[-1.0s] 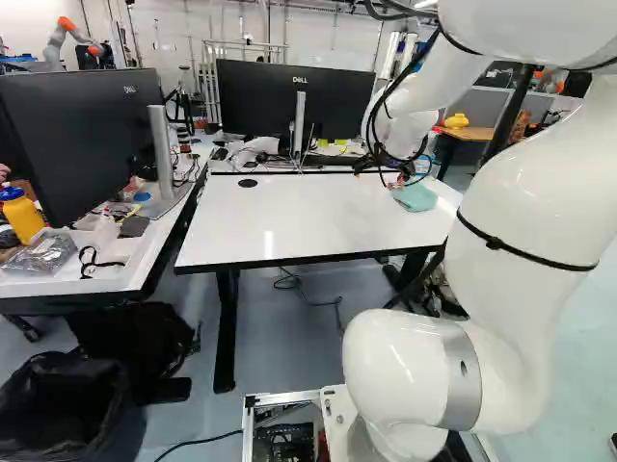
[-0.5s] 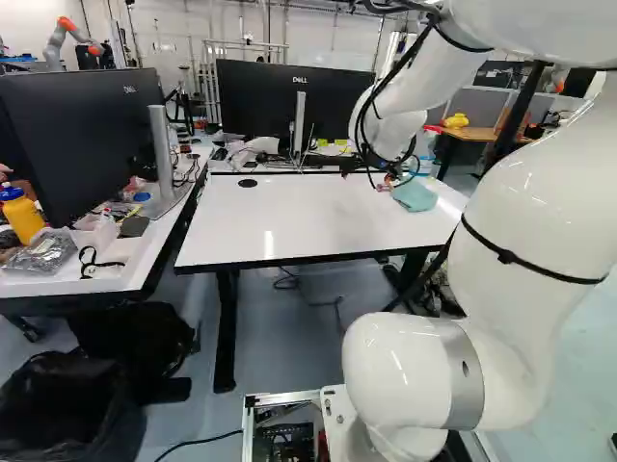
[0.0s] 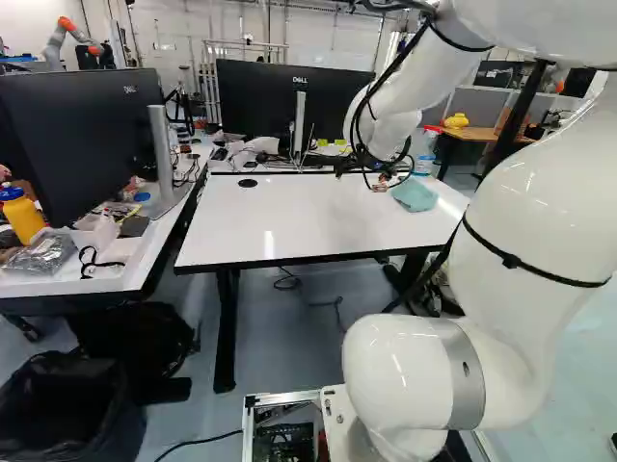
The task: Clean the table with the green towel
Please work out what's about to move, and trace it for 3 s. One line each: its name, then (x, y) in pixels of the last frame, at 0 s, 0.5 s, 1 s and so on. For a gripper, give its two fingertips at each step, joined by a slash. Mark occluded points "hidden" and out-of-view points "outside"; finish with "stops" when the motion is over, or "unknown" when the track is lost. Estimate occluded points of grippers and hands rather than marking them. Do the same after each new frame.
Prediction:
robot's right gripper: (340, 178)/(377, 181) (338, 180)/(375, 182) (334, 184)/(371, 186) (328, 190)/(366, 192) (322, 199)/(362, 200) (319, 205)/(359, 206) (317, 210)/(358, 210)

